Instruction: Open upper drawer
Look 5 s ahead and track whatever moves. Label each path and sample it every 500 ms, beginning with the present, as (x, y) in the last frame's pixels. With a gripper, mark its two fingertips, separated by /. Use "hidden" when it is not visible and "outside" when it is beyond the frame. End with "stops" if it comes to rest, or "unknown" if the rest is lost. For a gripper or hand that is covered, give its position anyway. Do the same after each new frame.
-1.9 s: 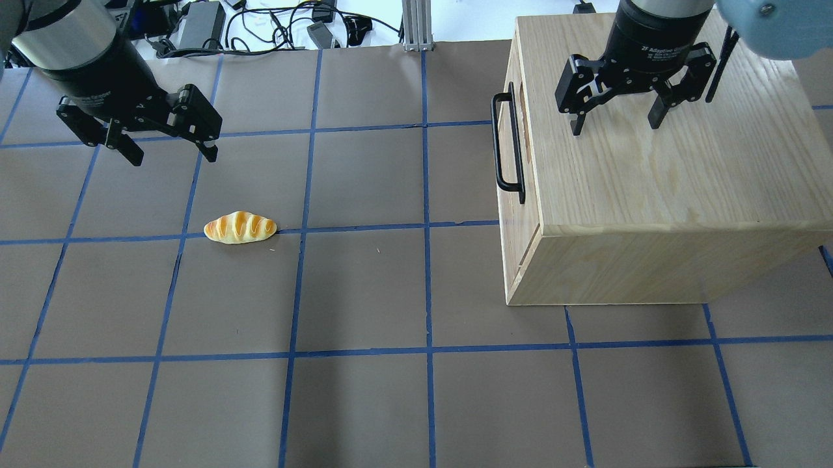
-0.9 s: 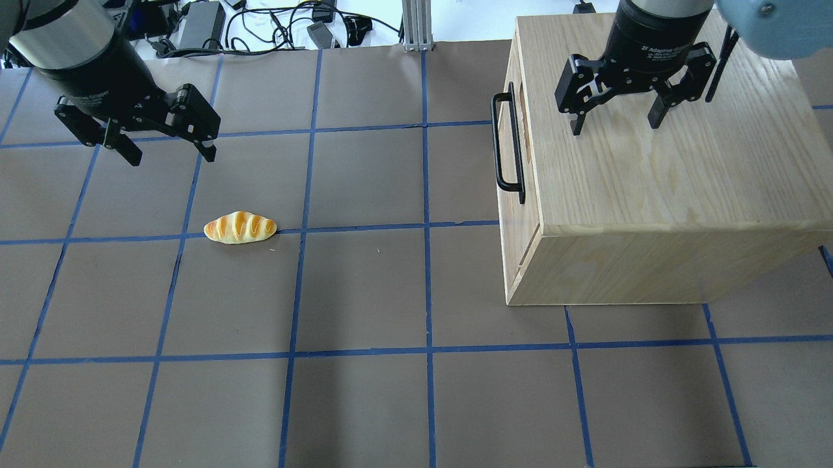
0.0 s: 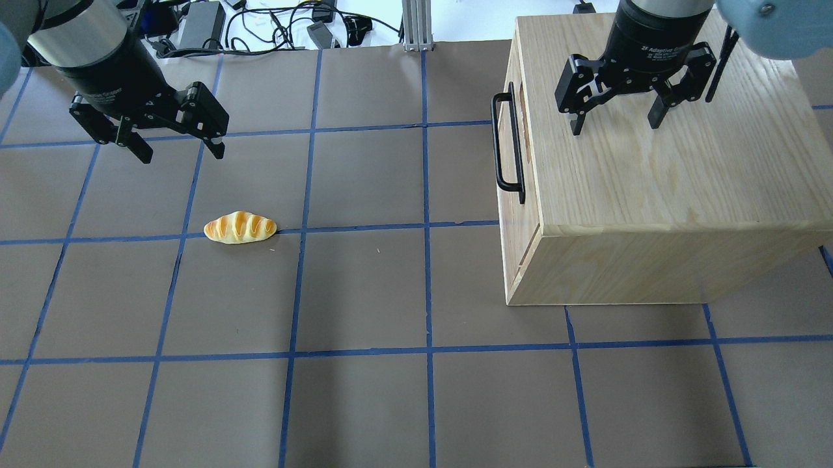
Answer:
robot's left gripper: (152, 158)/(220, 154) (168, 151)/(234, 145) (207, 141)/(271, 134) (290, 140)/(351, 125) (359, 144)/(416, 126) (409, 151)/(464, 132) (435, 155)/(490, 137) (442, 157)/(497, 139) (446, 156)/(501, 140) stops

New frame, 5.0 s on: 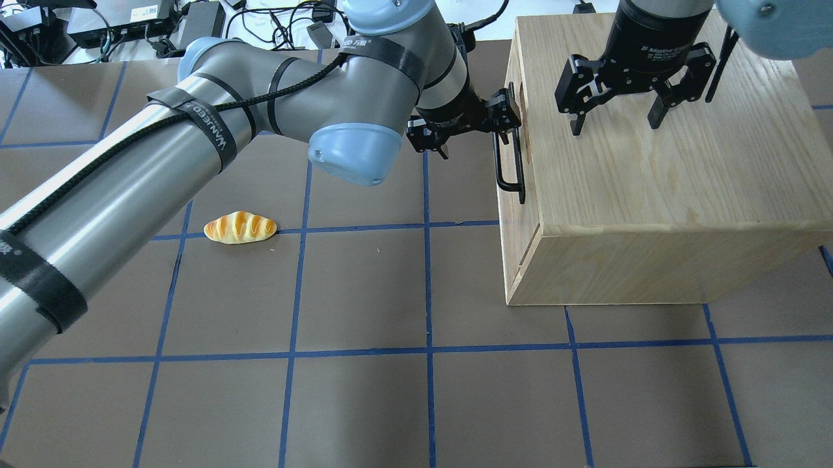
wooden upper drawer with black handle: (620, 151) (619, 151) (616, 151) (610, 151) (598, 151) (583, 151) (571, 151) (559, 152) stops
robot's left gripper: (448, 155)/(503, 143) (447, 147)/(502, 138) (441, 146)/(496, 138) (433, 143)/(488, 138) (421, 142)/(477, 138) (407, 138)/(462, 136) (391, 132)/(445, 130) (377, 130)/(431, 128) (375, 127)/(430, 125) (382, 132)/(436, 128) (382, 135)/(436, 131)

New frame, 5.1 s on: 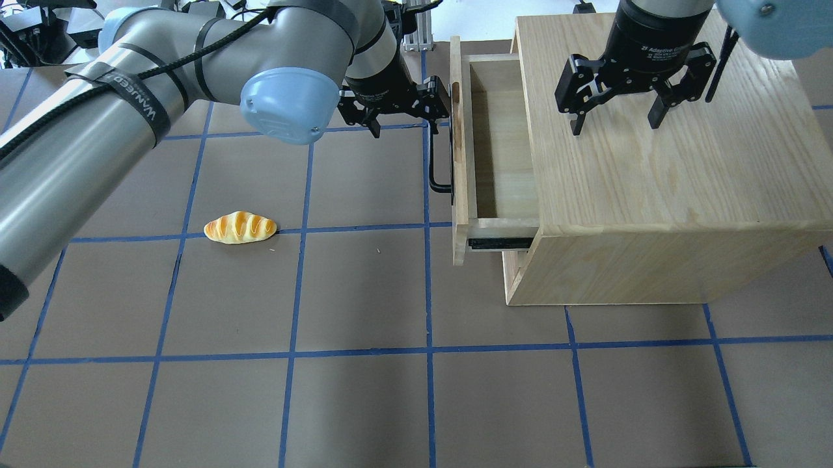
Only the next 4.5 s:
wooden upper drawer with black handle: (554, 152) (547, 152) (542, 152) (534, 152) (522, 153) (514, 153) stops
robot's left gripper: (380, 134)/(434, 131) (373, 132)/(427, 131) (368, 130)/(422, 130) (361, 130)/(414, 129) (346, 126)/(400, 125) (341, 126)/(395, 127) (338, 126)/(392, 127) (334, 125)/(388, 128) (308, 114)/(368, 117) (224, 106)/(287, 101)

